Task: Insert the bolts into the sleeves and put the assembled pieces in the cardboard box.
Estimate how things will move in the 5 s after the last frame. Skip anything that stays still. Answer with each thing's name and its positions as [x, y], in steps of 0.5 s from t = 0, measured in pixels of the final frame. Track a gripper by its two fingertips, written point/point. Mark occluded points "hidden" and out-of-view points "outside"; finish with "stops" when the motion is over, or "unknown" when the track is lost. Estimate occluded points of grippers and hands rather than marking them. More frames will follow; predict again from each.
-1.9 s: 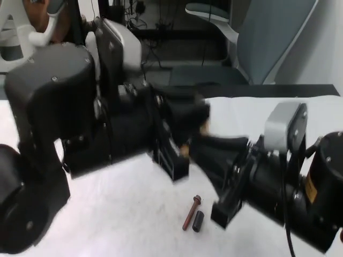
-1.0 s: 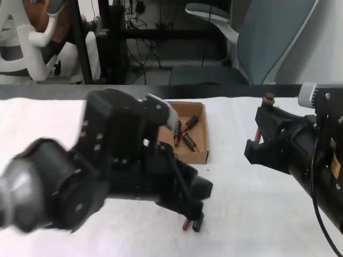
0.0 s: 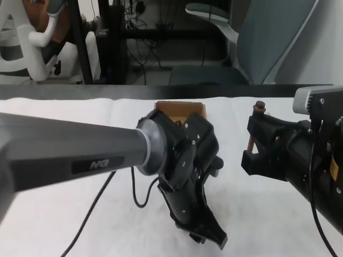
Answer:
rusty bolt with black sleeve: [255, 127] [249, 130] [249, 131] [249, 134] [226, 122] [174, 122] [165, 143] [167, 143] [169, 142] stops
rusty bolt: hidden [190, 211] [190, 211] [190, 211] [190, 211] [190, 211] [190, 211] [190, 211] [191, 205] [192, 176] [179, 100]
black sleeve: hidden hidden [198, 221] [197, 223] [188, 157] [163, 115] [161, 111] [160, 111] [157, 115] [152, 129] [151, 168]
left gripper: [185, 225]/[203, 240] [186, 223]/[206, 236] [194, 224]/[207, 230] [193, 225]/[204, 230] [185, 156]/[194, 162] [158, 105]/[168, 115] [155, 101]/[166, 111] [155, 100]/[165, 110] [152, 104]/[162, 113] [147, 119]/[157, 128] [145, 160]/[156, 167]
right gripper: [250, 120]/[263, 116] [244, 124]/[257, 119] [244, 124]/[257, 119] [244, 128]/[257, 124] [221, 115]/[231, 111] [172, 124]/[181, 123] [171, 109]/[188, 115] [177, 173]/[199, 174] [184, 193]/[201, 193] [189, 166]/[197, 165] [175, 88]/[183, 84]

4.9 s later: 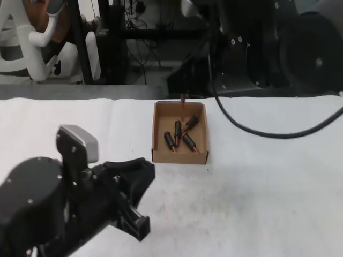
rusty bolt: [184, 96] [160, 114] [156, 115] [152, 117] [152, 115] [151, 122] [151, 122] hidden [154, 146] [162, 140] [168, 128]
black sleeve: [148, 169] [163, 163] [160, 157] [158, 152] [154, 148] [153, 145] [152, 140] hidden [155, 137] [165, 131] [172, 121]
left gripper: [143, 161]/[153, 169] [157, 155]/[169, 163] [154, 150]/[167, 156] [151, 145]/[164, 150] [149, 140]/[161, 146] [147, 136]/[160, 141] [146, 132]/[160, 137] [143, 123]/[156, 129] [148, 128]/[161, 133] [159, 122]/[172, 128] [167, 113]/[178, 121]
right gripper: [180, 85]/[188, 81] [155, 102]/[165, 97] [152, 104]/[161, 99] [148, 106]/[157, 100] [147, 102]/[156, 97] [146, 110]/[155, 104] [146, 108]/[155, 103] [141, 114]/[154, 109] [141, 97]/[167, 92] [180, 79]/[204, 66] [208, 141]/[239, 124]

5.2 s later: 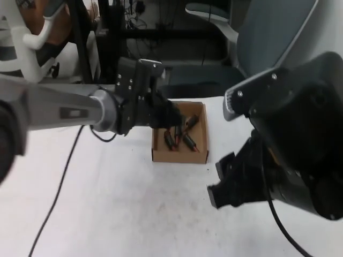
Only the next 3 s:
rusty bolt: [170, 123] [178, 133] stops
black sleeve: [174, 117] [179, 136] stops
left gripper: [171, 109]/[180, 119] [163, 81]/[172, 92] [77, 49]/[89, 62] [50, 130]/[59, 136] [58, 210]/[65, 214] [57, 206]/[65, 210] [57, 206]/[65, 210]
right gripper: [220, 165]/[254, 147] [242, 133]/[271, 117] [296, 116]/[325, 111] [308, 186]/[341, 189] [302, 248]/[335, 253] stops

